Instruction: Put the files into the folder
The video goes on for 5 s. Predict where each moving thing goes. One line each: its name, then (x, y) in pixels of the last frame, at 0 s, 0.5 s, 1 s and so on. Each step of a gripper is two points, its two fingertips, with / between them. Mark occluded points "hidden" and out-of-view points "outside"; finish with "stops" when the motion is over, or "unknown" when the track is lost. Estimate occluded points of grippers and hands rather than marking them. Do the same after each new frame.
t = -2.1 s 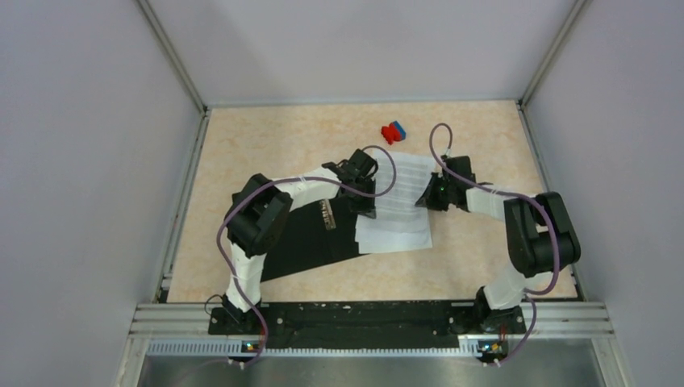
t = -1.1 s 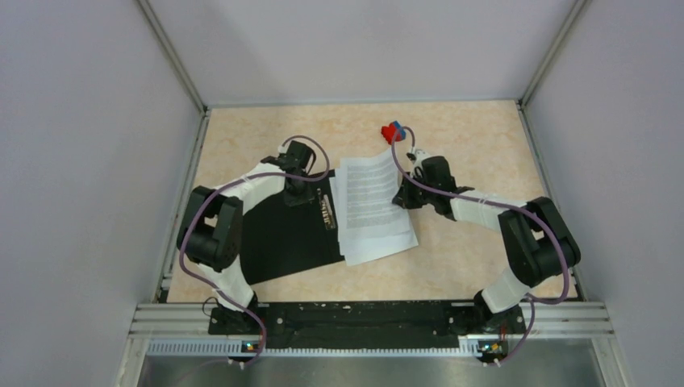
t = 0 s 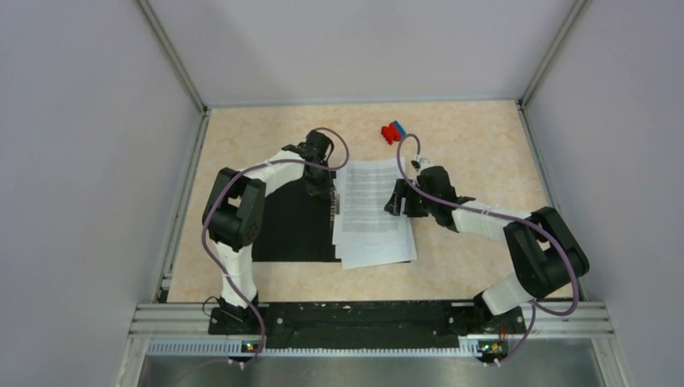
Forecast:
stack of white printed papers: (374, 213) (374, 221) (374, 222) (372, 224) (368, 226) (366, 227) (366, 228) (366, 228) (364, 228) (361, 229) (359, 230)
black folder with metal clip: (331, 215) (328, 222) (326, 223) (324, 223) (321, 223) (320, 223) (319, 222) (318, 222) (317, 223) (313, 224) (312, 224)
robot's left gripper: (328, 198)/(330, 197) (324, 210)/(329, 209) (325, 234)/(331, 233) (336, 241)/(342, 241) (322, 238)/(332, 238) (321, 241)/(336, 241) (327, 243)/(341, 243) (310, 256)/(325, 257) (304, 281)/(327, 280) (312, 282)/(338, 280) (322, 288)/(322, 288)
robot's right gripper: (385, 208)/(402, 208) (387, 213)/(413, 219) (394, 221)/(420, 228) (378, 237)/(404, 242) (384, 238)/(411, 244) (377, 256)/(403, 263) (370, 261)/(396, 268) (394, 182)/(421, 192) (393, 187)/(420, 197) (370, 195)/(396, 203) (371, 182)/(398, 188)

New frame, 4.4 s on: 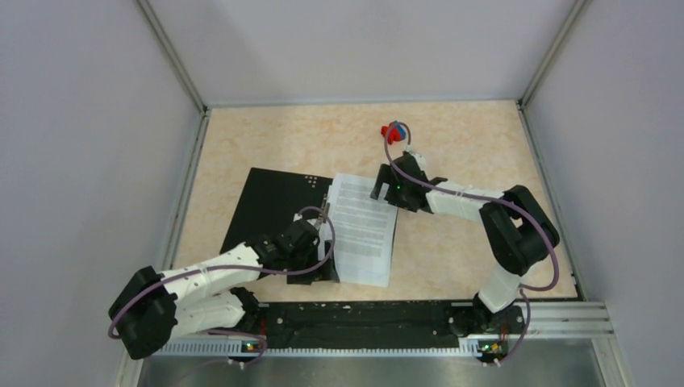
robot's left gripper: (311, 282)/(338, 280) (321, 286)/(322, 287) (331, 286)/(331, 286) (333, 282)/(333, 282) (331, 273)/(331, 273) (326, 272)/(326, 272) (323, 272)/(323, 272) (322, 273)/(322, 273) (321, 267)/(323, 267) (301, 217)/(303, 216) (300, 213)/(302, 212)
robot's right gripper: (372, 195)/(398, 203) (374, 192)/(401, 198) (361, 160)/(378, 162) (352, 168)/(368, 170) (346, 180)/(361, 181) (346, 180)/(361, 181) (341, 183)/(357, 185) (341, 180)/(357, 181) (368, 171)/(389, 176) (382, 192)/(407, 202) (371, 190)/(394, 201)

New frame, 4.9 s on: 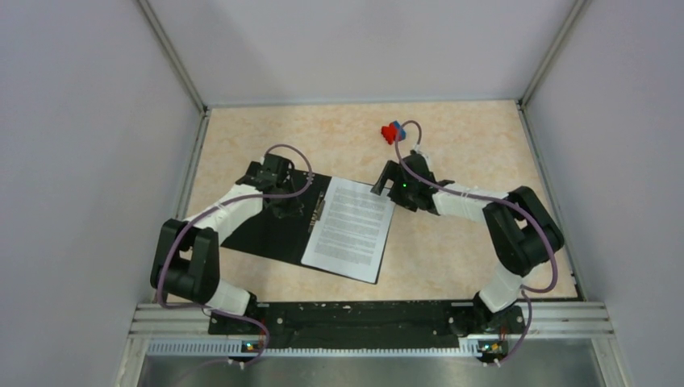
stack of white printed papers: (349, 229) (345, 228) (348, 227) (368, 224) (369, 228) (369, 228) (370, 227) stops
black folder with metal clip: (310, 221) (306, 221) (308, 222) (324, 224) stops
robot's left gripper: (299, 214)/(301, 213) (301, 214)/(303, 214) (308, 209)/(310, 208) (325, 210)/(327, 209) stops
robot's right gripper: (372, 190)/(396, 201) (363, 190)/(388, 200) (364, 190)/(390, 199) (376, 181)/(402, 190) (384, 191)/(411, 199) (384, 192)/(410, 200) (384, 188)/(410, 197) (378, 179)/(404, 187) (386, 179)/(413, 188) (383, 202)/(410, 209) (377, 203)/(405, 210)

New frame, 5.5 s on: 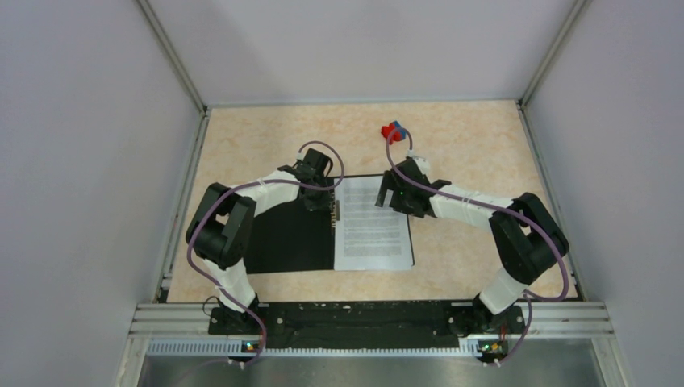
robot's left gripper: (328, 209)/(329, 208) (328, 208)/(329, 208) (328, 208)/(329, 208) (328, 208)/(329, 208) (328, 209)/(329, 208) (320, 220)/(325, 218) (327, 239)/(329, 238) (329, 238)/(330, 237) (327, 234)/(329, 233) (317, 210)/(319, 209) (322, 188)/(325, 185)
robot's right gripper: (378, 203)/(406, 210) (378, 203)/(406, 211) (376, 200)/(403, 207) (379, 198)/(406, 205) (389, 204)/(417, 212) (394, 235)/(422, 241) (385, 246)/(414, 251) (384, 246)/(412, 252) (387, 243)/(416, 249) (351, 203)/(377, 207) (328, 191)/(351, 196)

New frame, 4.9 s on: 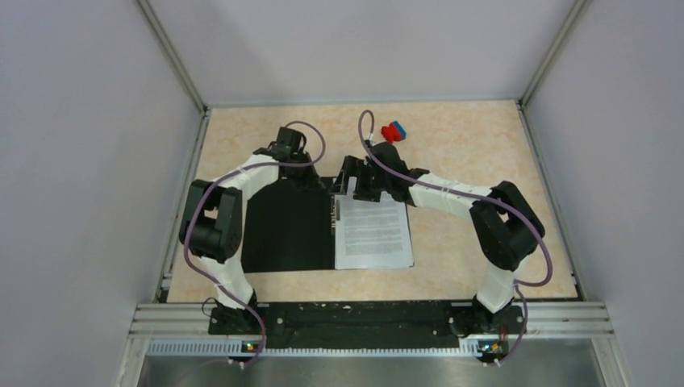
stack of white printed papers: (372, 221) (372, 221) (372, 221) (372, 222) (372, 222) (372, 222) (372, 224) (373, 236) stops
robot's left gripper: (320, 189)/(324, 187) (325, 188)/(336, 180) (330, 191)/(340, 183) (332, 192)/(342, 184) (332, 193)/(343, 186) (335, 194)/(345, 187) (336, 190)/(346, 183) (337, 201)/(347, 195) (339, 200)/(350, 195) (340, 203)/(350, 198) (334, 194)/(344, 189)
robot's right gripper: (329, 192)/(352, 196) (330, 191)/(352, 196) (331, 193)/(353, 198) (331, 193)/(353, 198) (330, 192)/(352, 197) (330, 192)/(353, 197) (330, 191)/(353, 195) (331, 193)/(354, 196) (334, 193)/(355, 198) (362, 165)/(380, 175) (383, 192)/(386, 194)

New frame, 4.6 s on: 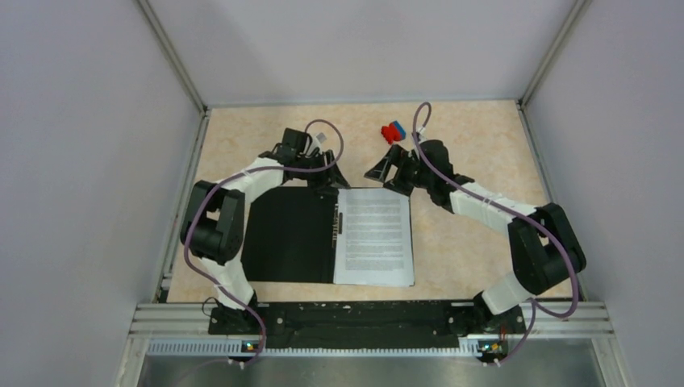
robot's left gripper: (339, 192)/(349, 187) (334, 197)/(344, 191) (335, 202)/(345, 196) (336, 204)/(346, 198) (338, 202)/(348, 197) (339, 208)/(349, 202) stops
robot's right gripper: (366, 174)/(383, 184) (385, 198)/(387, 199) (387, 203)/(388, 203) (386, 201)/(387, 201) (386, 200)/(387, 201) (390, 201)/(391, 202) (392, 186)/(412, 197) (396, 243)/(421, 252) (392, 251)/(418, 260) (398, 250)/(426, 258) (388, 257)/(415, 263)

